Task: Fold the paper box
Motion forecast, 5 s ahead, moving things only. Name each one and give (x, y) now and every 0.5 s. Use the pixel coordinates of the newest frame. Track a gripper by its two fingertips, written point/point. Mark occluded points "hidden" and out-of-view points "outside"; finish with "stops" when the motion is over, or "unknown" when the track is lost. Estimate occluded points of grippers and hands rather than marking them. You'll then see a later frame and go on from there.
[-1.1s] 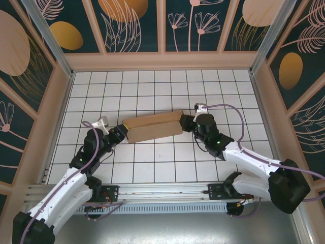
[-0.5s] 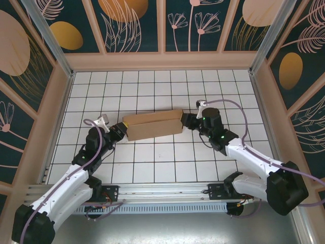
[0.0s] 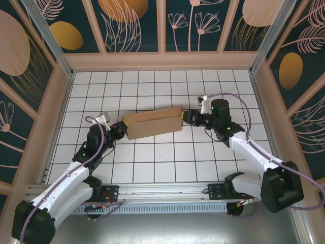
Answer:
brown cardboard box: (153, 123) (153, 123) (154, 122) (154, 122) (156, 122) (156, 121) (152, 120) (148, 119) (149, 120) (151, 119) (158, 116)
robot's left gripper: (123, 124)/(125, 123) (123, 124)/(125, 123) (124, 124)/(125, 123) (124, 123)/(125, 122) (124, 123)/(125, 122) (127, 122)/(129, 120) (129, 129)/(131, 128) (131, 146)/(139, 145) (123, 138)/(130, 133) (123, 137)/(129, 133) (128, 121)/(134, 118)
robot's right gripper: (182, 114)/(187, 115) (182, 113)/(185, 114) (184, 112)/(189, 112) (153, 112)/(155, 112) (153, 115)/(154, 115) (163, 128)/(165, 127) (163, 130)/(165, 128) (176, 114)/(182, 111) (171, 101)/(179, 100) (167, 105)/(175, 104) (180, 112)/(187, 112)

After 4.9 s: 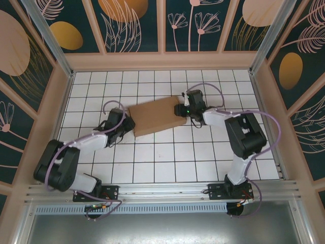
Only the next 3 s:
robot's left gripper: (126, 126)/(132, 122) (125, 118)/(136, 113) (101, 94)/(121, 91) (82, 117)/(100, 112) (86, 111)/(104, 108) stops
robot's right gripper: (176, 109)/(183, 109) (182, 114)/(193, 114) (188, 96)/(206, 94) (211, 111)/(230, 112) (222, 110)/(239, 113) (220, 107)/(237, 110) (220, 107)/(237, 110)

